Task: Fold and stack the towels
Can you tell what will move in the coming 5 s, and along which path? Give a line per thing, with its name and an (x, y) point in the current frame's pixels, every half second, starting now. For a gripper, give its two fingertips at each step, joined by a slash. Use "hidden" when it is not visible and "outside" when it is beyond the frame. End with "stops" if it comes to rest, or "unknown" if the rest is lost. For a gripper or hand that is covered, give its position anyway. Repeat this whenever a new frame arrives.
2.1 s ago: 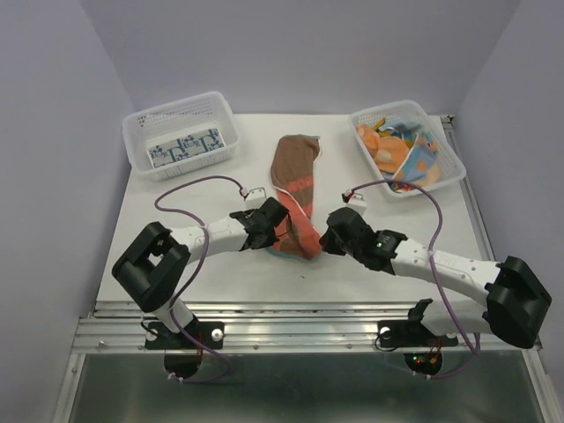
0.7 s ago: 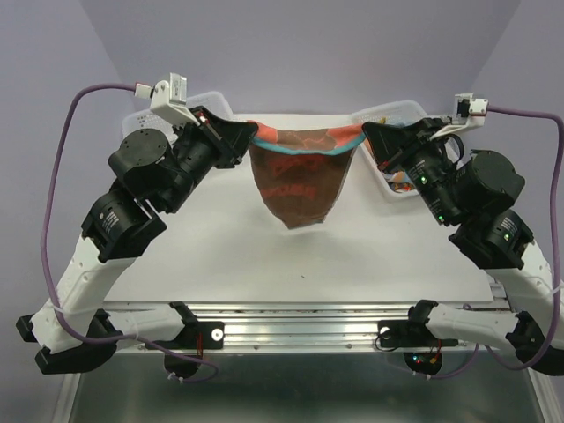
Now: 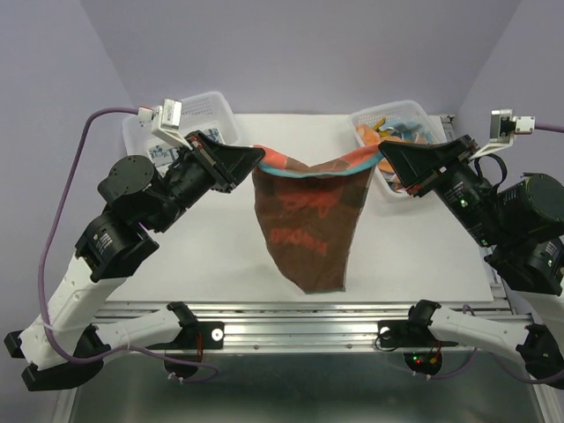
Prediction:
orange and brown bear towel: (309, 214) (304, 218) (301, 203) (300, 204) (300, 214) (300, 222) (301, 224) stops
robot's left gripper: (262, 149)/(262, 149) (262, 140)/(262, 140) (262, 129)/(262, 129) (265, 140)/(265, 140) (261, 179)/(261, 179) (268, 212)/(268, 212) (266, 220)/(266, 220) (266, 232)/(266, 232) (258, 257)/(269, 252) (245, 239)/(269, 230) (248, 208)/(267, 202)
robot's right gripper: (380, 139)/(380, 139) (363, 140)/(363, 140) (351, 131)/(351, 131) (343, 138)/(343, 138) (340, 168)/(340, 168) (345, 205)/(345, 205) (345, 216)/(345, 216) (345, 228)/(345, 228) (340, 251)/(346, 253) (330, 220)/(352, 226) (323, 190)/(343, 191)

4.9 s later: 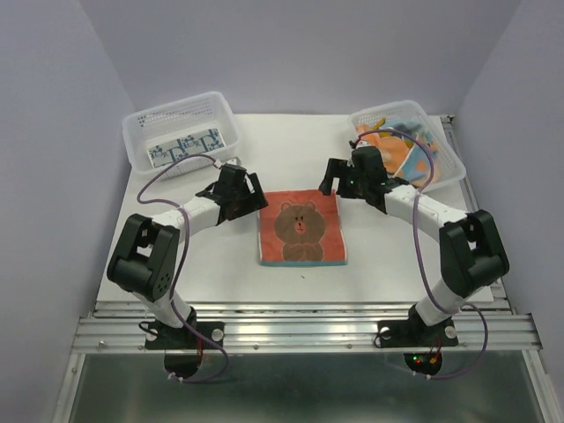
orange and brown bear towel: (300, 227) (300, 227) (300, 227) (302, 230) (304, 236) (304, 244) (304, 248) (304, 250) (305, 252) (307, 252) (313, 244)
robot's left gripper: (246, 211)/(267, 203) (252, 203)/(263, 199) (258, 197)/(262, 195) (258, 199)/(258, 199) (262, 209)/(262, 209) (258, 235)/(258, 235) (261, 242)/(261, 242) (258, 262)/(273, 259) (251, 263)/(273, 258) (261, 253)/(273, 250) (281, 235)/(281, 235)
robot's right gripper: (321, 187)/(343, 190) (329, 192)/(341, 192) (333, 191)/(336, 191) (333, 189)/(333, 189) (336, 207)/(336, 207) (340, 226)/(340, 226) (342, 231)/(342, 231) (340, 251)/(347, 251) (336, 253)/(356, 255) (339, 246)/(361, 249) (341, 242)/(364, 244)

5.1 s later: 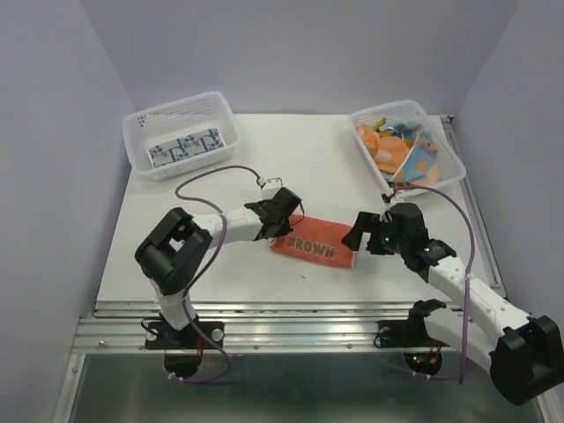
orange and brown bear towel: (314, 241) (284, 193) (263, 160) (242, 141) (215, 130) (198, 142) (192, 144) stops
robot's left gripper: (281, 228)/(281, 228) (256, 171)/(256, 171) (239, 132)/(239, 132) (212, 107)/(212, 107) (178, 120)/(178, 120) (172, 133)/(172, 133) (169, 138)/(169, 138) (150, 145)/(175, 134) (195, 182)/(221, 169) (203, 201)/(228, 189) (203, 201)/(228, 189)
robot's right gripper: (342, 240)/(365, 243) (345, 236)/(368, 238) (346, 235)/(370, 237) (346, 235)/(370, 238) (346, 236)/(370, 239) (346, 237)/(371, 240) (347, 237)/(371, 240) (349, 233)/(373, 237) (377, 167)/(405, 181) (408, 149)/(432, 161) (427, 159)/(438, 164)

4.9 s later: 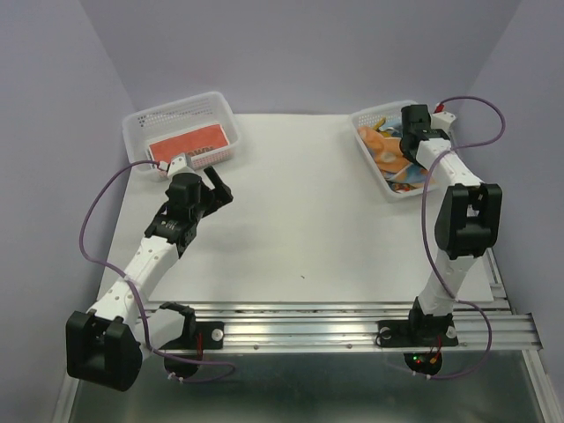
orange polka-dot towel: (397, 156) (405, 153) (412, 151) (419, 148) (327, 200) (295, 234) stops
robot's left gripper: (203, 201)/(228, 189) (203, 202)/(228, 189) (208, 200)/(233, 188) (210, 197)/(234, 185) (203, 202)/(226, 187) (210, 222)/(233, 207) (225, 221)/(249, 209) (265, 204)/(289, 198) (283, 206)/(283, 206) (278, 208)/(278, 208) (276, 205)/(276, 205)
robot's right gripper: (423, 160)/(435, 165) (437, 164)/(437, 164) (487, 75)/(487, 75) (395, 61)/(395, 61) (329, 134)/(329, 134) (357, 223)/(384, 235) (343, 215)/(371, 222) (321, 179)/(348, 181) (316, 181)/(341, 181) (314, 188)/(332, 185) (323, 193)/(331, 192)

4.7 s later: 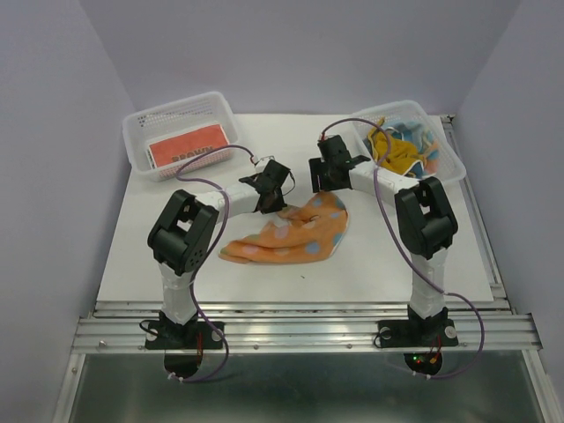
orange polka-dot towel: (296, 234) (296, 234) (286, 231) (280, 235) (286, 246) (286, 247) (288, 242) (292, 217) (303, 192) (311, 222) (305, 224)
robot's left gripper: (277, 208)/(277, 208) (276, 202)/(276, 202) (270, 170)/(270, 170) (267, 219)/(267, 219) (285, 256)/(285, 256) (284, 255)/(284, 255) (279, 253)/(279, 253) (266, 173)/(266, 173) (242, 149)/(242, 149) (246, 165)/(246, 165) (247, 140)/(247, 140)
robot's right gripper: (317, 188)/(334, 186) (328, 193)/(328, 193) (333, 151)/(333, 151) (317, 187)/(317, 187) (291, 190)/(301, 187) (294, 186)/(315, 183) (310, 199)/(310, 199) (330, 151)/(330, 151) (356, 126)/(356, 126) (366, 156)/(366, 156) (343, 144)/(343, 144)

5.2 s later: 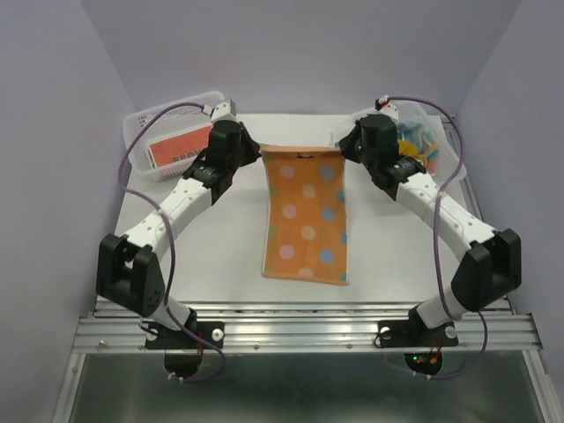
orange polka-dot towel: (306, 214) (305, 215) (306, 230) (307, 234) (307, 235) (307, 235) (307, 235) (307, 235) (307, 235) (307, 240) (307, 249)
robot's left gripper: (255, 144)/(255, 144) (258, 152)/(258, 152) (264, 207)/(264, 207) (266, 240)/(266, 240) (256, 260)/(267, 256) (247, 230)/(272, 222) (256, 200)/(272, 196) (268, 198)/(268, 198) (269, 194)/(269, 194) (267, 206)/(267, 206) (264, 234)/(264, 234)
robot's right gripper: (344, 141)/(344, 141) (336, 154)/(336, 154) (342, 208)/(342, 208) (343, 235)/(344, 235) (339, 260)/(350, 265) (342, 231)/(360, 236) (340, 205)/(352, 208) (344, 198)/(347, 198) (347, 197)/(347, 197) (346, 212)/(346, 212) (348, 234)/(348, 234)

